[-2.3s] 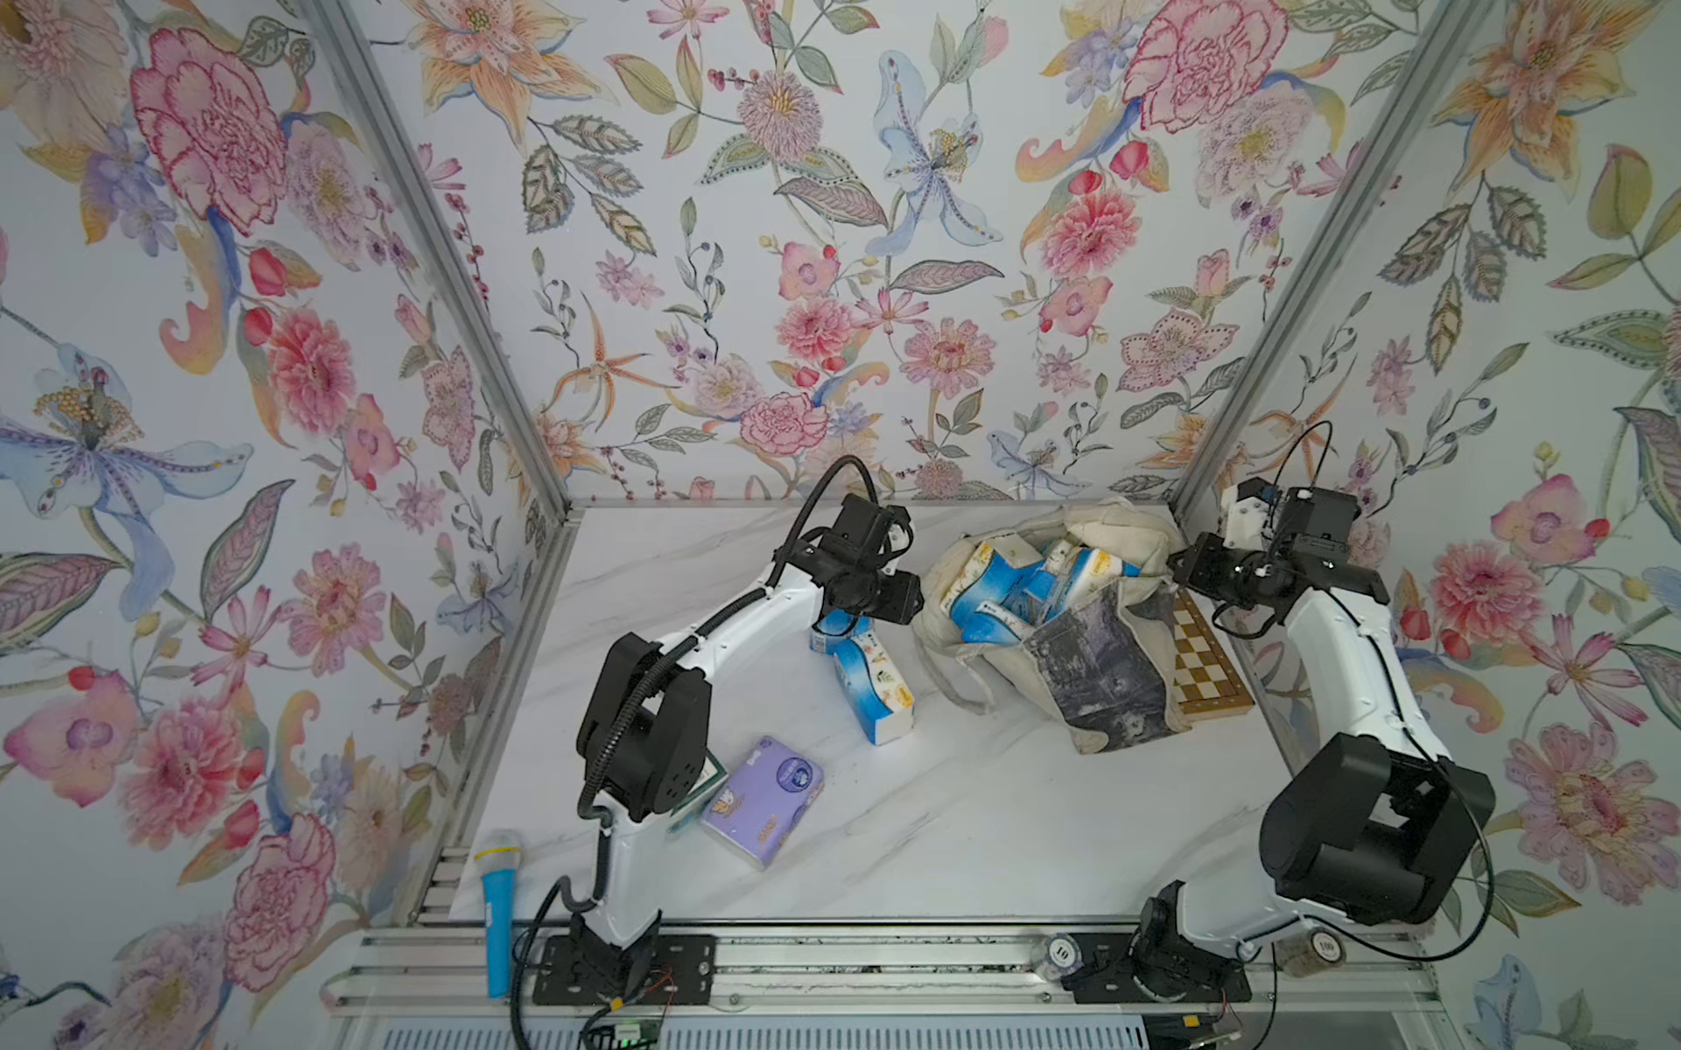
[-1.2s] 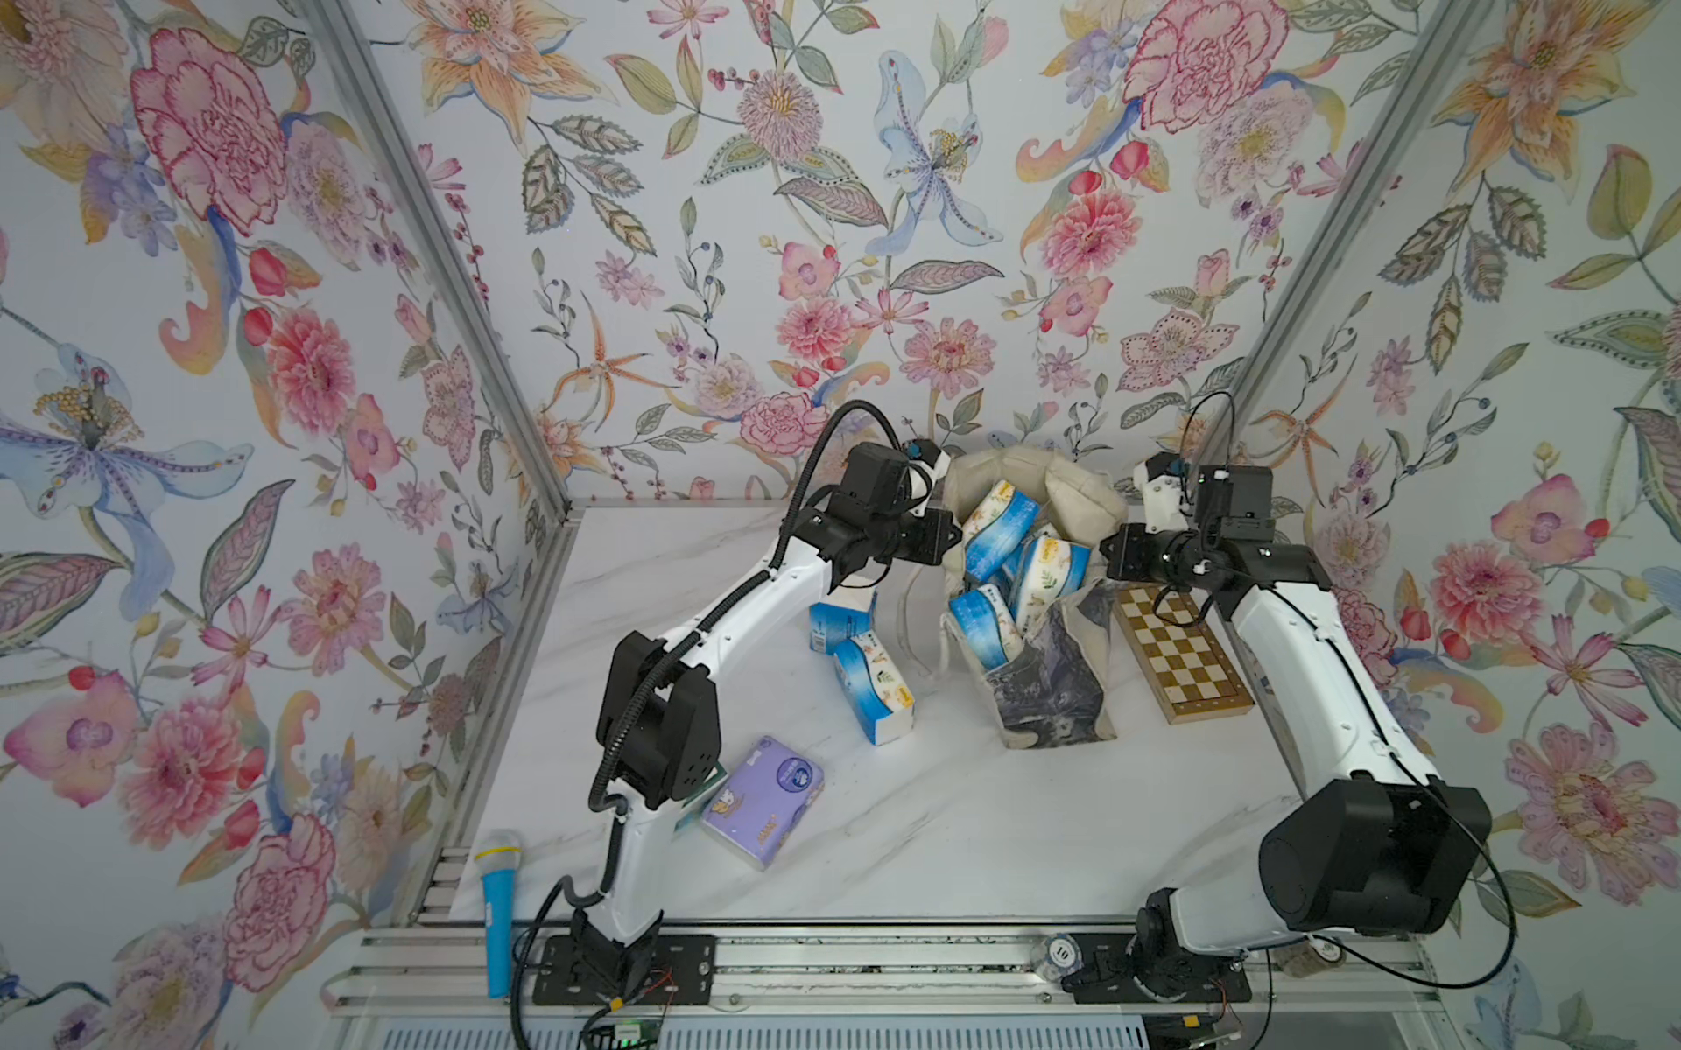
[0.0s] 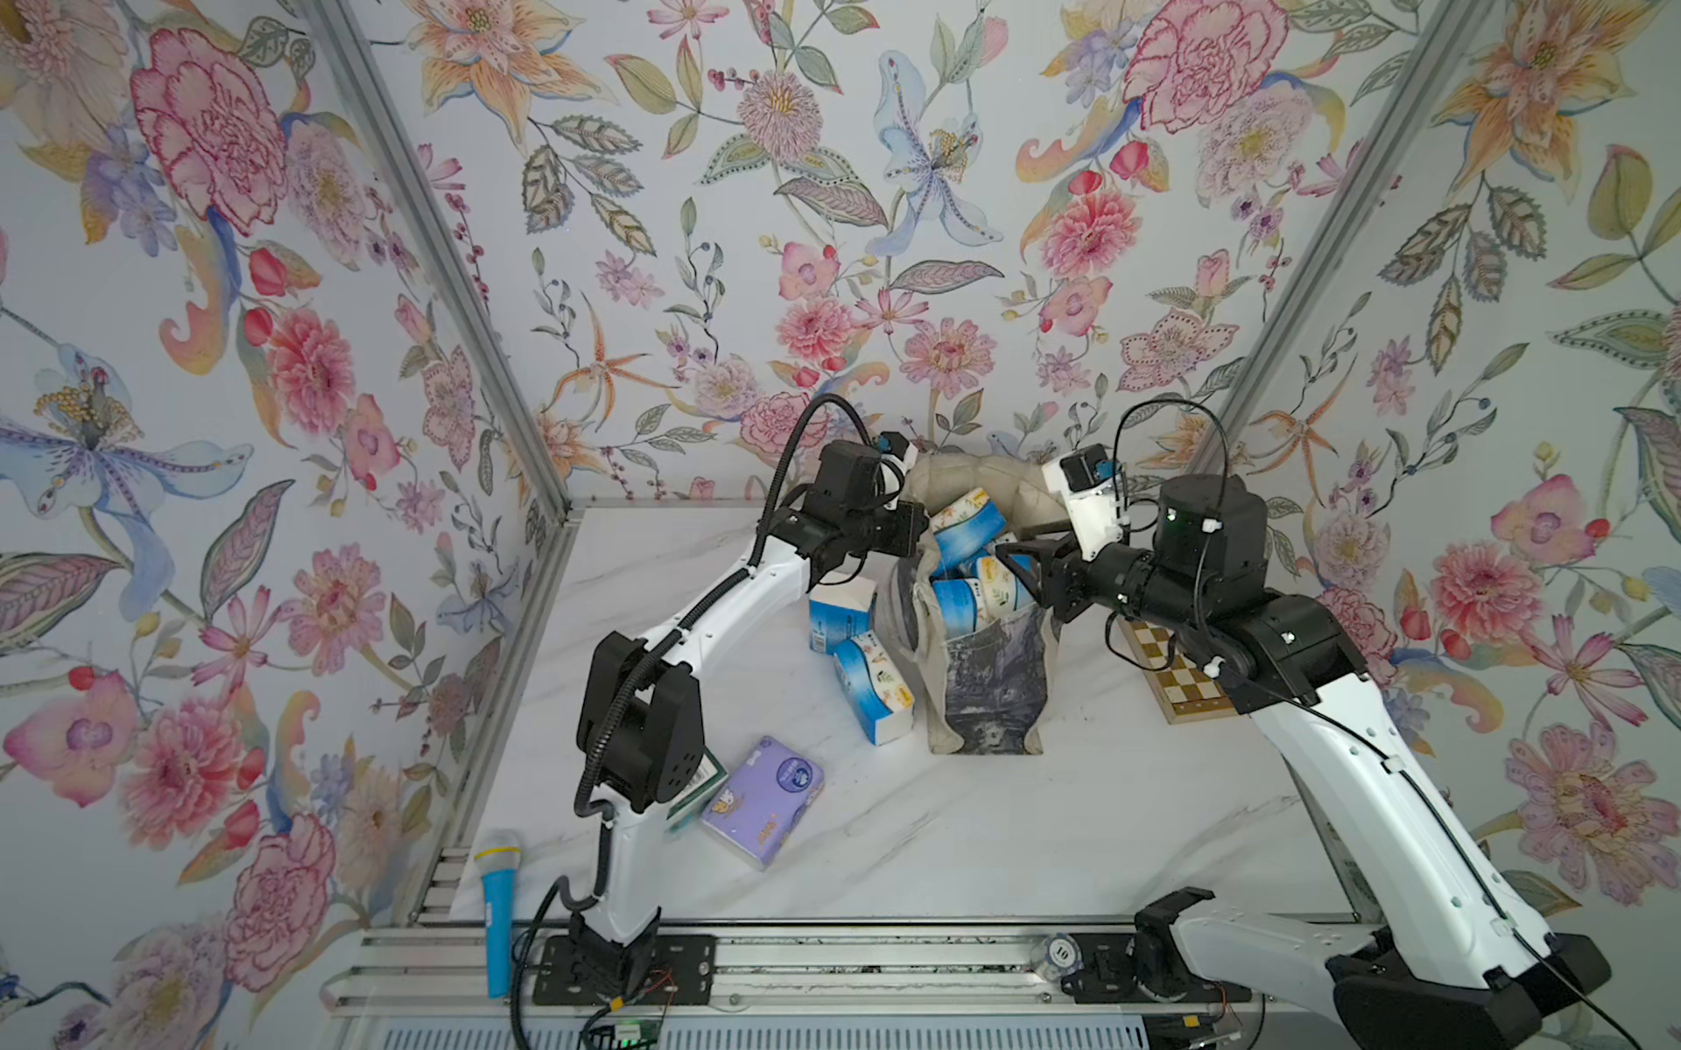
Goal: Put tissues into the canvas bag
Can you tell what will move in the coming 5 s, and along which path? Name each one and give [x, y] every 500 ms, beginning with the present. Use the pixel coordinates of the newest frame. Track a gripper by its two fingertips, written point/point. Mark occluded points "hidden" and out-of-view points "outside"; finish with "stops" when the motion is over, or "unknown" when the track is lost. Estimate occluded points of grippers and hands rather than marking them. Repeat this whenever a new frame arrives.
blue, white and yellow tissue pack: [872, 685] [872, 685] [872, 685] [873, 685] [876, 684] [880, 682] [867, 685] [867, 685] [882, 650] [909, 591] [974, 560]
right gripper: [998, 546]/[1032, 598] [846, 724]/[890, 751] [835, 734]/[882, 758] [841, 710]/[890, 724] [845, 705]/[903, 700] [851, 701]/[909, 690] [848, 701]/[901, 685] [845, 701]/[897, 687] [868, 667]/[916, 652] [909, 612]/[951, 593] [967, 579]/[1004, 564]

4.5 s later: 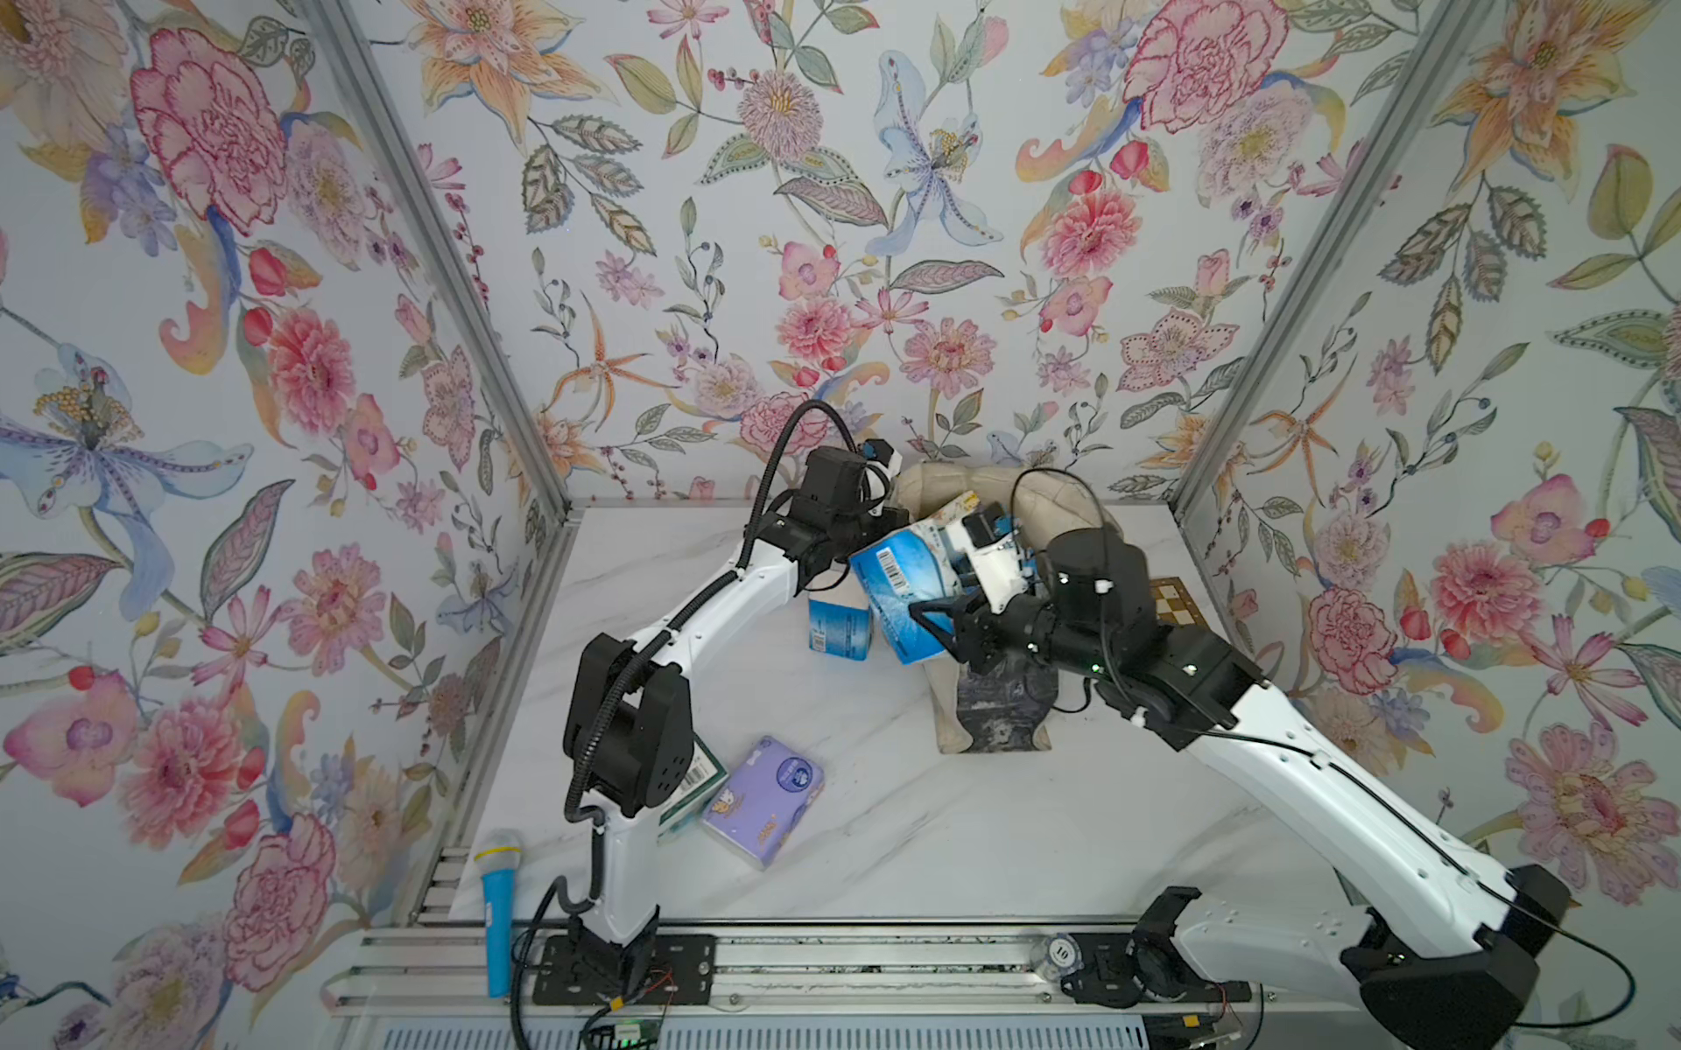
blue, white and yellow tissue pack: [909, 591] [974, 560] [1038, 530] [1029, 538] [1026, 546] [1026, 547] [1032, 551] stops
purple tissue pack: [762, 801] [762, 801] [762, 801] [762, 801] [762, 801] [762, 801] [762, 801] [762, 801] [761, 802] [759, 805] [805, 745]
right gripper: [909, 612]/[951, 593] [967, 579]/[1004, 564] [1026, 546]/[1058, 535] [1004, 551]/[1043, 541] [996, 561]/[1042, 551] [971, 574]/[1026, 568] [901, 659]/[952, 663] [830, 744]/[879, 759] [785, 799]/[829, 818] [776, 810]/[814, 824] [816, 745]/[850, 765]

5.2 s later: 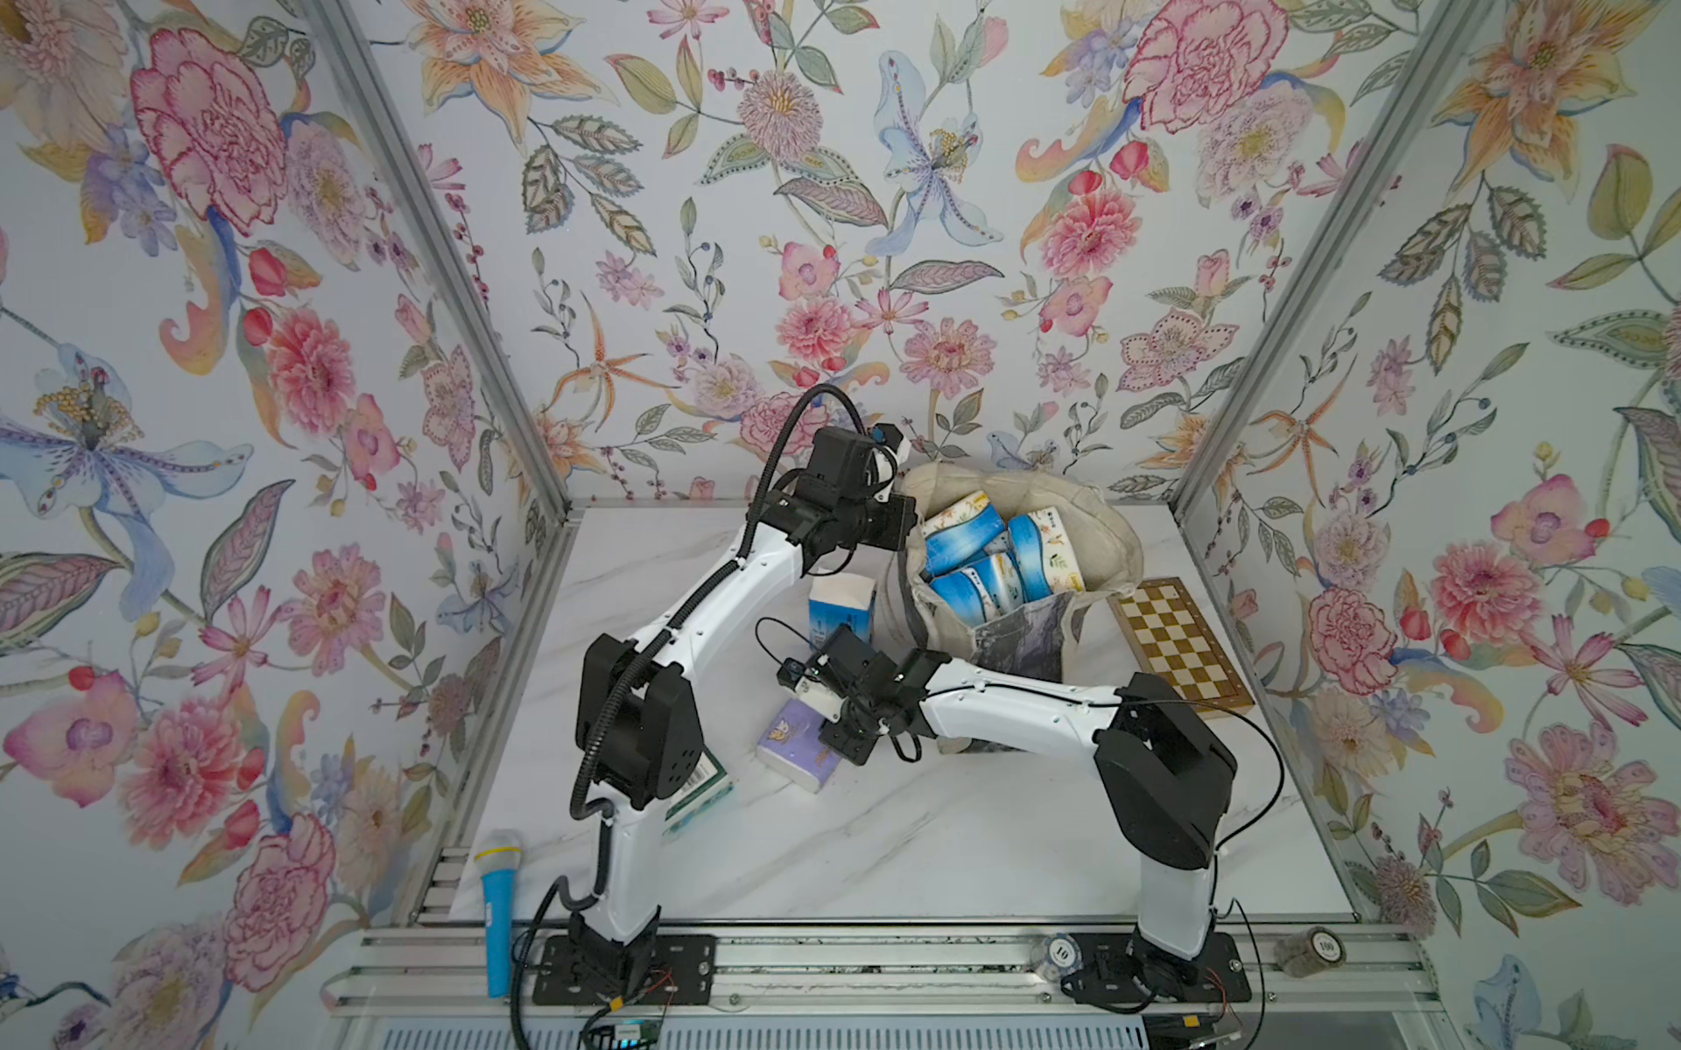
purple tissue pack: [812, 735] [814, 735] [817, 735] [817, 735] [817, 735] [819, 737] [822, 738] [829, 739] [848, 745] stops
green and white tissue pack: [680, 785] [680, 785] [680, 785] [679, 780] [717, 731] [749, 694] stops
right gripper: [819, 738]/[856, 761] [749, 771]/[777, 761] [686, 802]/[708, 765] [678, 802]/[696, 767] [721, 742]/[742, 745] [764, 708]/[790, 734] [780, 730]/[810, 755] [794, 754]/[828, 778] [823, 758]/[858, 780] [843, 763]/[884, 781] [826, 758]/[875, 773]

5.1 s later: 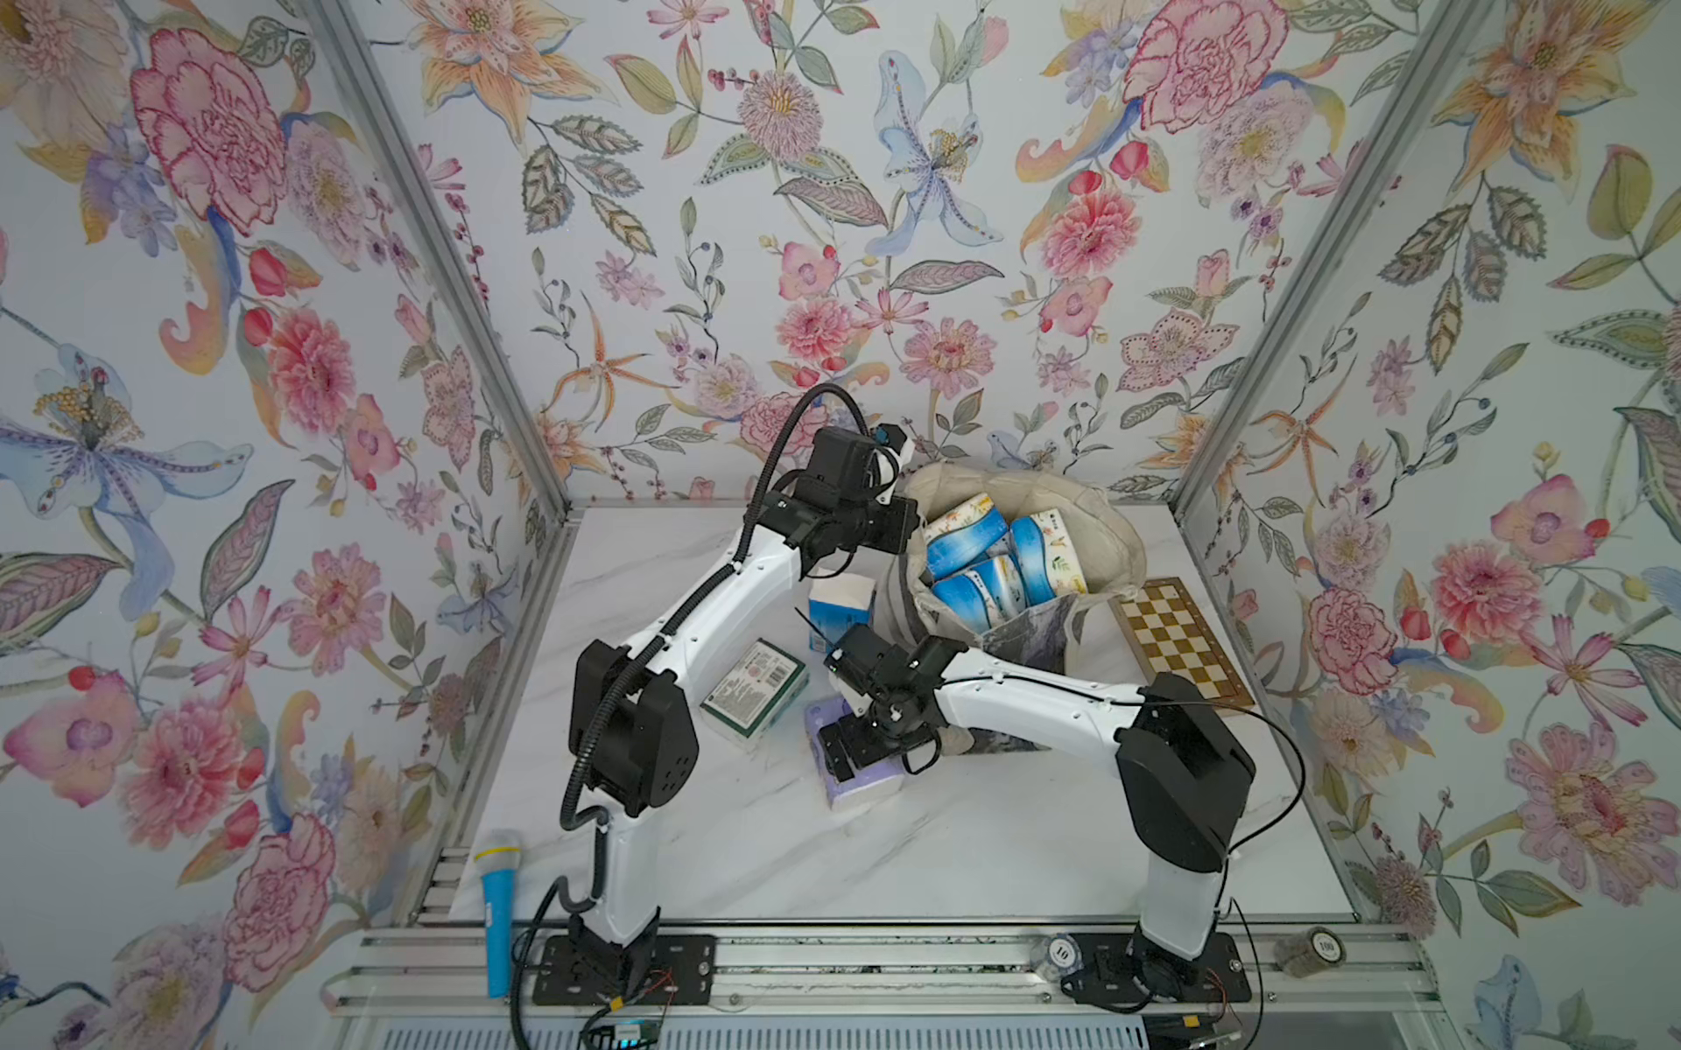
purple tissue pack: [851, 748] [842, 750] [832, 753] [830, 753] [836, 753] [844, 747] [857, 731] [894, 681] [992, 565] [1020, 530] [998, 546]
right gripper: [822, 756]/[872, 772] [809, 756]/[861, 770] [798, 762]/[848, 780] [804, 760]/[839, 782] [819, 752]/[848, 776] [831, 744]/[860, 771] [847, 729]/[877, 753] [888, 685]/[922, 710] [981, 580]/[1016, 614] [1003, 541]/[1034, 574] [980, 546]/[1006, 576]

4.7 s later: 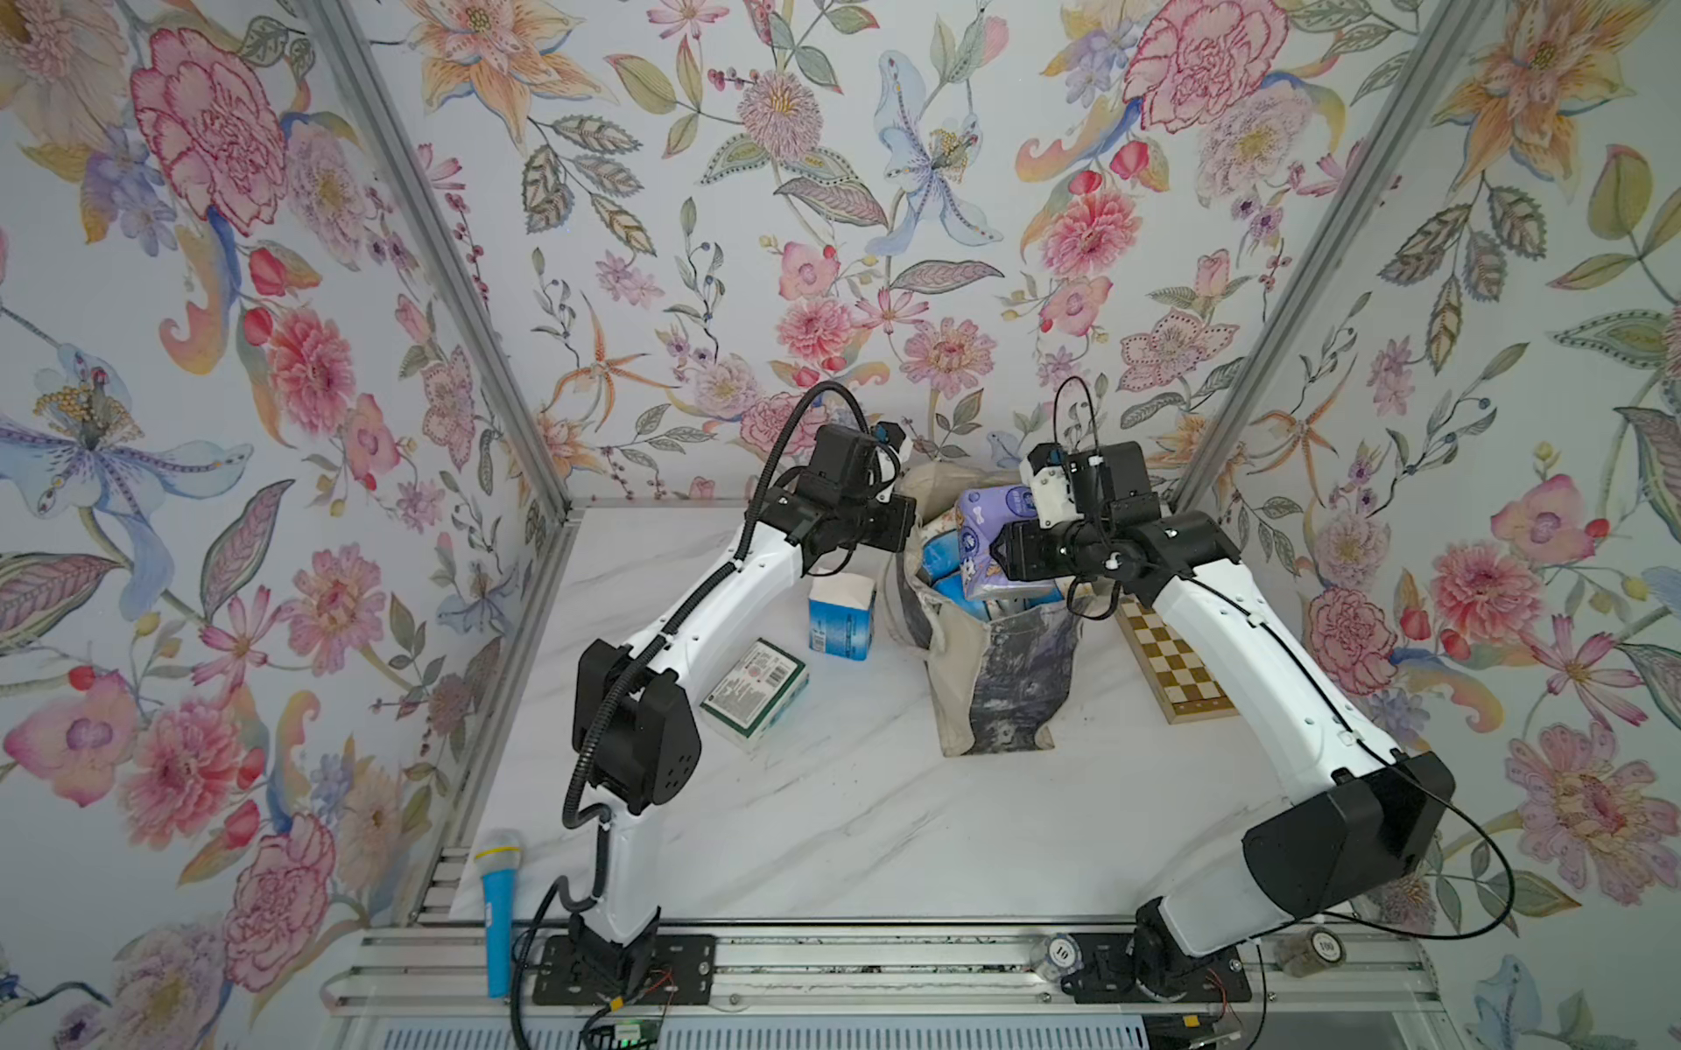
left gripper: [919, 517]/[917, 525] [915, 522]/[912, 529] [913, 522]/[911, 530] [911, 522]/[909, 530] [911, 522]/[909, 530] [913, 519]/[911, 527] [915, 515]/[912, 523] [920, 510]/[916, 523] [918, 503]/[907, 541] [840, 540]/[828, 590] [806, 658]/[788, 705]
right gripper: [990, 546]/[1019, 575] [973, 546]/[997, 577] [962, 534]/[985, 565] [964, 513]/[983, 546] [1017, 480]/[1027, 520] [1047, 504]/[1057, 538] [1077, 527]/[1087, 555] [1098, 547]/[1109, 570] stops

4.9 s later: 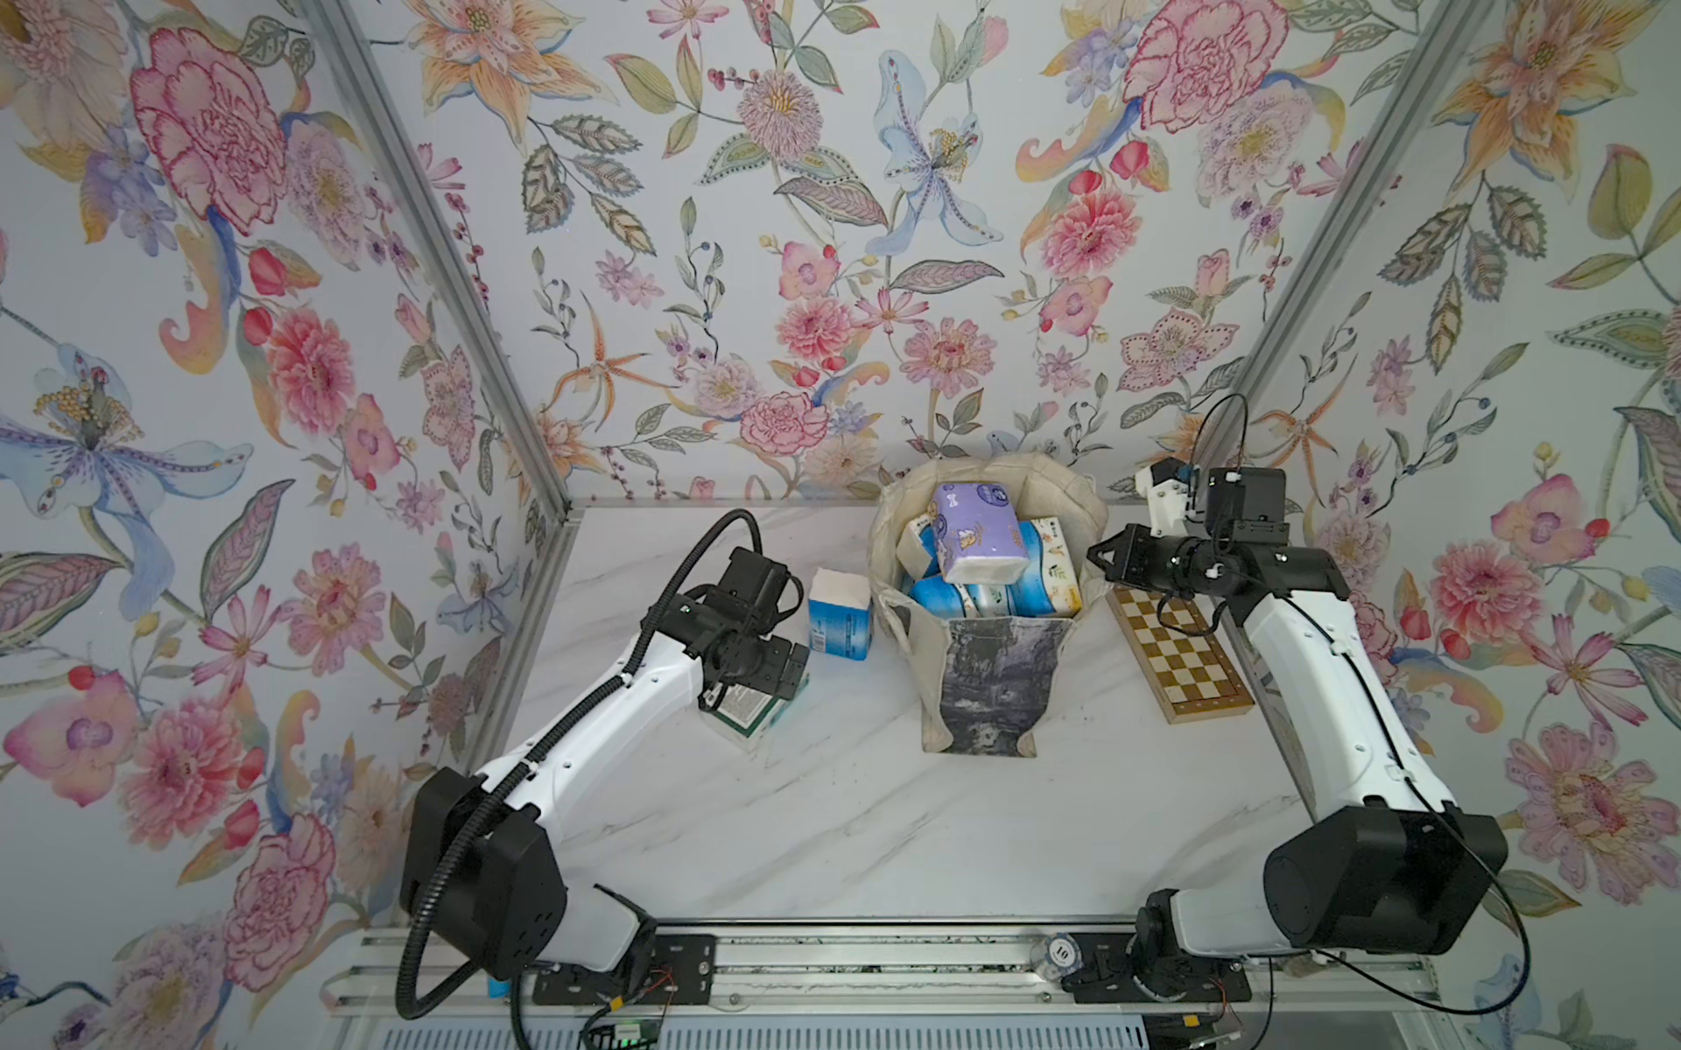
green and white tissue pack: [754, 688] [754, 688] [754, 690] [754, 693] [761, 670] [819, 587] [984, 513] [1048, 533] [1011, 580] [1009, 580] [1009, 596]
left gripper: [806, 654]/[791, 701] [802, 677]/[779, 721] [796, 695]/[751, 720] [788, 709]/[714, 709] [786, 692]/[723, 680] [838, 615]/[790, 590] [995, 557]/[957, 521] [1048, 577]/[1017, 538] [1019, 614]/[988, 570] [1030, 606]/[988, 564] [1017, 546]/[980, 520]

